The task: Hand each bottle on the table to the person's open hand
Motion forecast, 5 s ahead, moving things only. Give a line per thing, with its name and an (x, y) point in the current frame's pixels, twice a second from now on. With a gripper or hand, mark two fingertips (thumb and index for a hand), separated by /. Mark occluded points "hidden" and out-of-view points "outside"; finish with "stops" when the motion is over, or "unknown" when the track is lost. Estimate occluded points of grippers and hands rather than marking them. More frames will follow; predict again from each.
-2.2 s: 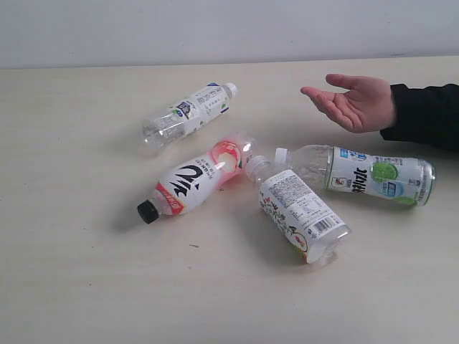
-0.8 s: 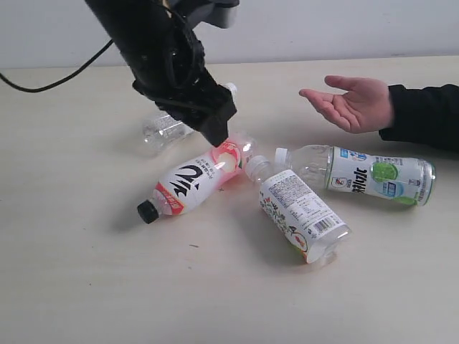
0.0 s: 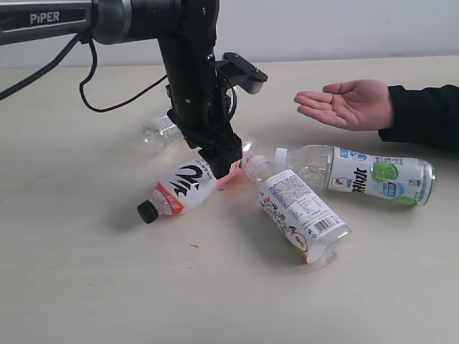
pink bottle with black cap: (199, 178) (199, 178) (193, 176) (190, 160) (252, 102) (362, 59) (375, 68) (353, 96) (352, 94) (352, 91) (357, 82)
person's hand: (323, 89)/(297, 94) (323, 89)/(297, 93) (323, 89)/(298, 92) (323, 89)/(298, 91) (323, 90)/(298, 93) (324, 91)/(298, 94) (325, 91)/(299, 96) (326, 93)/(299, 100) (326, 93)/(298, 100) (326, 92)/(296, 100) (331, 85)/(309, 94)
robot's left gripper: (201, 146)/(224, 180) (203, 160)/(226, 192) (204, 162)/(226, 192) (185, 139)/(206, 163) (253, 96)/(290, 101) (369, 37)/(419, 18) (377, 60)/(415, 41) (349, 95)/(380, 76) (345, 110)/(392, 82) (334, 101)/(387, 73) (341, 95)/(350, 92)

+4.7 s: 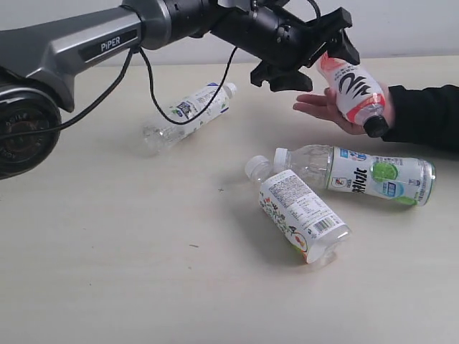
pink bottle with black cap: (353, 89) (360, 77) hidden hidden hidden hidden hidden hidden hidden hidden hidden
clear bottle with blue and white label: (189, 115) (189, 115) (189, 115) (189, 115) (189, 115) (189, 115) (189, 115) (189, 115) (189, 109) (188, 95) (229, 82)
person's hand: (326, 91)/(297, 97) (335, 81)/(318, 92) outside outside outside (334, 78)/(306, 81) (335, 78)/(308, 79) (334, 82)/(308, 82) stops
robot's left gripper: (327, 93)/(378, 71) (335, 103)/(335, 103) (286, 107)/(287, 107) (193, 39)/(194, 39) (186, 47)/(186, 48) (189, 57)/(189, 57) (173, 85)/(174, 85) (166, 82)/(196, 109) (171, 110)/(199, 136) (173, 116)/(195, 135) (175, 69)/(209, 81)

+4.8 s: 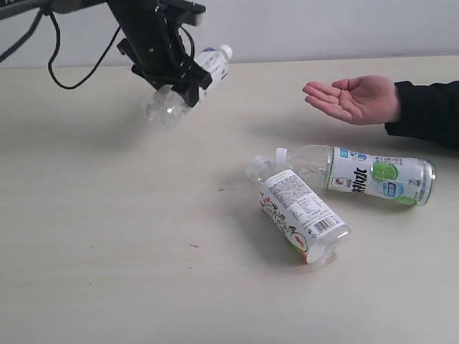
clear bottle with blue and white label: (188, 87) (291, 74) (378, 65) (381, 75) (365, 86) (389, 69) (421, 34) hidden hidden hidden hidden
person's hand: (333, 84)/(307, 84) (333, 85)/(307, 86) (334, 87)/(308, 89) (339, 90)/(312, 95) (346, 87)/(320, 96) (363, 62)/(345, 72) (391, 39)/(399, 37) outside outside outside outside
robot's left gripper: (172, 90)/(200, 106) (219, 99)/(260, 102) (374, 78)/(428, 52) (386, 108)/(426, 81) (365, 127)/(416, 93) (349, 108)/(406, 80) (330, 103)/(331, 103) (275, 118)/(276, 118) (262, 82)/(262, 83) (211, 69)/(212, 69) (24, 55)/(25, 55)

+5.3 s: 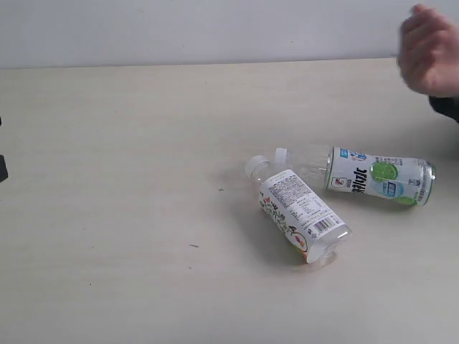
square bottle with white barcode label: (299, 211) (299, 211) (299, 211) (299, 211) (299, 211) (299, 211) (299, 211) (299, 211) (299, 211) (297, 213) (288, 141)
person's hand: (417, 7)/(404, 25) (349, 54)/(339, 51) (341, 64)/(331, 62) (339, 67)/(327, 66) (336, 71)/(322, 72) (336, 72)/(321, 73) (334, 75)/(314, 80) (334, 77)/(311, 82) (334, 79)/(312, 83) (333, 81)/(311, 86) (332, 82)/(310, 88)
robot's left gripper: (2, 115)/(2, 115) (4, 129)/(5, 129) stops
robot's right gripper: outside outside outside outside outside outside outside (278, 202)/(317, 185) (272, 224)/(320, 196) (274, 237)/(310, 213) (262, 201)/(296, 183)

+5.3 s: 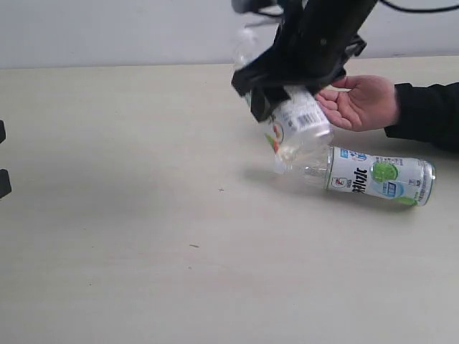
square bottle with white barcode label: (283, 102) (315, 78) (335, 87) (346, 89) (356, 93) (357, 89) (376, 80) hidden hidden hidden hidden
clear bottle with lime label: (359, 173) (359, 173) (359, 176) (359, 180) (359, 177) (358, 168) (358, 164) (358, 163) (359, 167) (359, 170) (359, 173)
person's hand: (331, 82)/(310, 89) (333, 81)/(309, 89) (333, 81)/(308, 88) (333, 81)/(306, 87) (335, 80)/(309, 87) (336, 82)/(309, 88) (353, 70)/(333, 79) outside outside outside outside
robot's right gripper: (255, 115)/(294, 100) (304, 76)/(344, 71) (301, 107)/(338, 103) (315, 103)/(352, 94) (332, 103)/(369, 92) (332, 111)/(388, 92) (314, 86)/(369, 65) (297, 102)/(340, 77) (285, 131)/(317, 94) (317, 89)/(351, 44) (406, 77)/(406, 75)

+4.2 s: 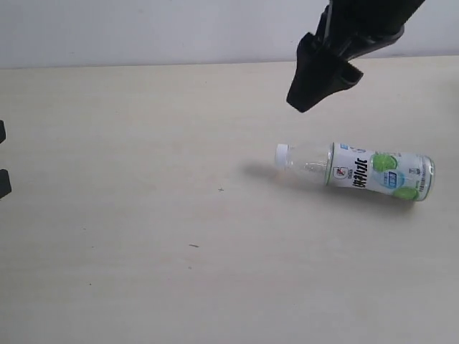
clear bottle with lime label: (359, 169) (359, 171) (359, 174) (359, 171) (359, 168) (359, 168) (359, 171) (359, 174) (360, 174) (358, 160) (346, 86)
person's hand: outside outside (342, 39)/(307, 57) (321, 58)/(287, 70) (316, 70)/(282, 83) (316, 72)/(282, 85) (316, 72)/(283, 83) (316, 71)/(283, 83) (317, 73)/(284, 84) (315, 80)/(285, 84) (315, 84)/(285, 89)
robot's right gripper: (294, 103)/(326, 65) (358, 99)/(382, 61) (412, 81)/(412, 81) (342, 163)/(349, 119) (336, 180)/(341, 130) (350, 172)/(356, 122) (350, 181)/(353, 132) (339, 175)/(344, 126) (329, 197)/(333, 151) (324, 189)/(333, 150) (303, 78)/(346, 56)

